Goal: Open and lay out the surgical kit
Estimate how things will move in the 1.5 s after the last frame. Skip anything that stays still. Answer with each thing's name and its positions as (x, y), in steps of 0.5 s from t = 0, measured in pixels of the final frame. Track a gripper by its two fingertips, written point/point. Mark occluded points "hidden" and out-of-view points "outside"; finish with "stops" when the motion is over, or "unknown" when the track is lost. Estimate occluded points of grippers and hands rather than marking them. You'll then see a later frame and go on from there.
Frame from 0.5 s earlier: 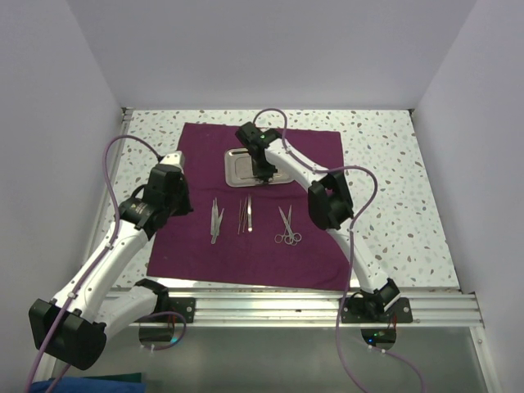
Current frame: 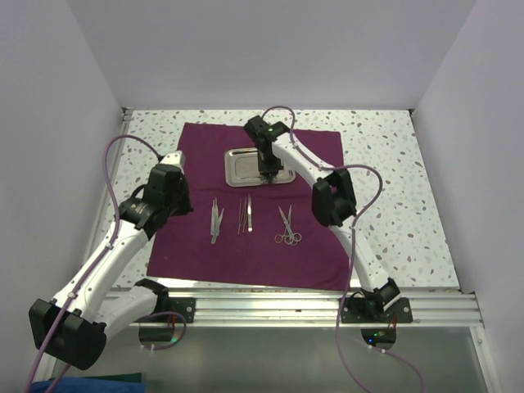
steel surgical scissors: (260, 178) (281, 179) (303, 238) (306, 242)
robot's left gripper: (188, 202)/(188, 202) (191, 202)/(191, 202) (200, 202)/(200, 202) (196, 196)/(209, 196)
robot's right gripper: (270, 177)/(271, 177) (284, 173)/(285, 173) (302, 231)/(302, 231) (284, 220)/(308, 217)

